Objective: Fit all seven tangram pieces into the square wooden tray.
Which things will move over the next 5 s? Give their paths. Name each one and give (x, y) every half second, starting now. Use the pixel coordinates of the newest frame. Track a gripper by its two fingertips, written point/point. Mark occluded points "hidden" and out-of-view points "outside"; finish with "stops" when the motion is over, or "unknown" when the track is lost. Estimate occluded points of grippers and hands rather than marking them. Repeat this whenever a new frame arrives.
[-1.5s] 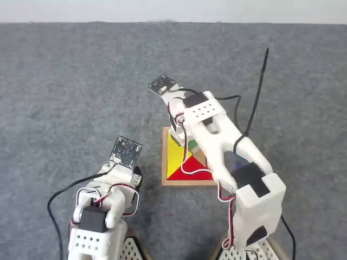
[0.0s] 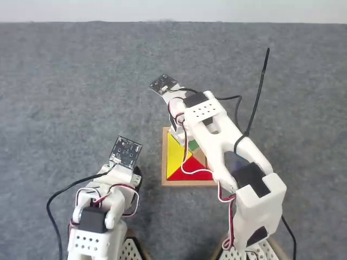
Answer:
right gripper: (188, 140)/(184, 135) (190, 140)/(187, 135) (193, 141)/(189, 136) (195, 142)/(192, 137) (211, 144)/(209, 139) (220, 142)/(217, 137) (237, 148)/(234, 143) (249, 153)/(245, 148) (249, 152)/(245, 147) (246, 162)/(241, 155) (247, 162)/(240, 153)

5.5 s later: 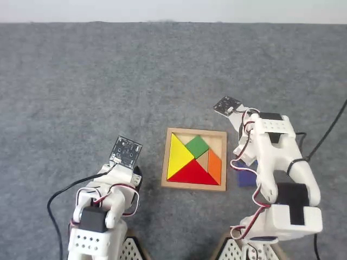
right gripper: (254, 162)/(245, 152) (253, 161)/(244, 150) (252, 158)/(245, 148) (252, 154)/(245, 146) (252, 153)/(246, 145) (252, 153)/(248, 145) (252, 152)/(249, 144) (250, 157)/(249, 150) (251, 155)/(250, 149) (251, 154)/(250, 148) (233, 148)/(231, 142)

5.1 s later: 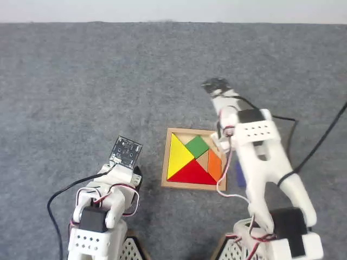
small blue triangle: hidden (209, 141) (195, 137) (182, 140) (185, 138) stops
right gripper: (228, 147)/(226, 141) (206, 139)/(202, 133) (193, 134)/(192, 128) (179, 136)/(181, 130) (186, 134)/(185, 128) (227, 160)/(223, 155) (243, 189)/(239, 184) (246, 192)/(243, 186) stops

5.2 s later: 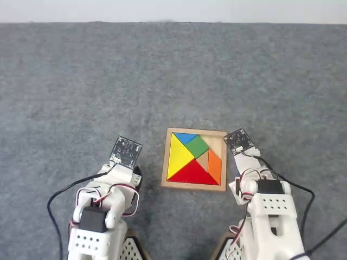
purple triangle: (246, 176) (248, 176) (249, 175) hidden hidden hidden hidden (256, 175) hidden (255, 170) hidden
right gripper: (246, 193)/(243, 187) (249, 190)/(246, 184) (253, 188)/(250, 182) (250, 190)/(246, 186) (252, 187)/(247, 183) (251, 184)/(246, 181) (251, 179)/(246, 176) (252, 166)/(248, 162) (254, 172)/(248, 169) (260, 176)/(254, 174) (258, 172)/(252, 168)

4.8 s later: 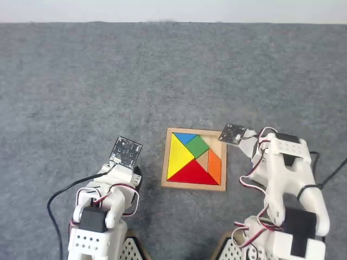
purple triangle: hidden (238, 164) (236, 164) (237, 164) (239, 165) (239, 166) (246, 174) (246, 180) (245, 184) (242, 186) (241, 189)
right gripper: (262, 175)/(256, 173) (251, 166)/(246, 161) (235, 158)/(233, 152) (237, 157)/(237, 151) (239, 158)/(240, 152) (239, 159)/(240, 153) (243, 167)/(245, 161) (248, 167)/(250, 161) (248, 172)/(249, 166) (242, 176)/(243, 170) (240, 176)/(240, 170)

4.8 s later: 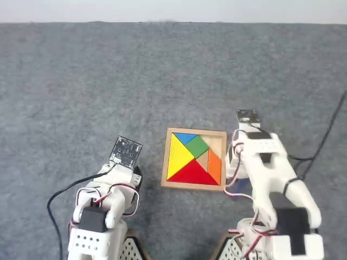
purple triangle: (241, 187) (240, 192) (240, 197) hidden (204, 170) (204, 170) (203, 170) (203, 170) hidden hidden (207, 167)
right gripper: (239, 175)/(239, 169) (242, 178)/(241, 172) (245, 182)/(243, 176) (240, 194)/(236, 189) (234, 194)/(229, 191) (241, 184)/(237, 179) (235, 176)/(231, 171) (221, 175)/(218, 170) (213, 177)/(209, 172) (209, 175)/(206, 170) (210, 172)/(207, 166)

